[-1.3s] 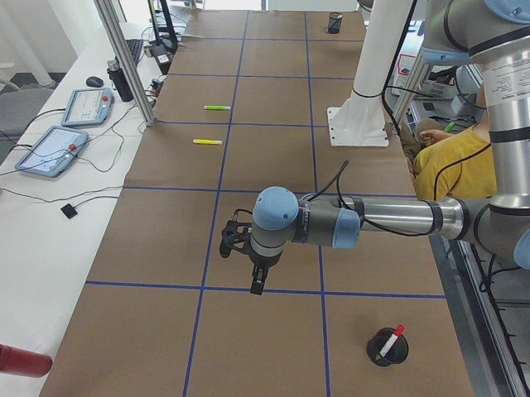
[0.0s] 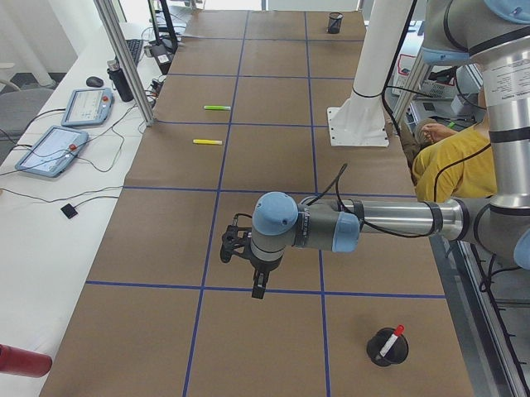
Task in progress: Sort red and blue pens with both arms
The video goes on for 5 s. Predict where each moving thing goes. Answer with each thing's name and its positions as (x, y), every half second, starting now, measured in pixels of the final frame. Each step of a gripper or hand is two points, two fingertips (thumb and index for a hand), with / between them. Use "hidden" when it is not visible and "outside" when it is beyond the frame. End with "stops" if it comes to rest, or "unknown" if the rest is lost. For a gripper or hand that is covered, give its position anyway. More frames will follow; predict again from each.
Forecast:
hand on the left: (427, 126)/(422, 128) (422, 131)/(416, 133) (416, 136)/(409, 137) (411, 141)/(404, 141) (407, 147)/(402, 145) outside outside outside (430, 128)/(432, 123) stops
robot's right gripper: (285, 0)/outside (269, 4)/(274, 2) (259, 15)/(262, 11) (257, 21)/(259, 15) (266, 22)/(266, 14) (273, 13)/(271, 6) stops

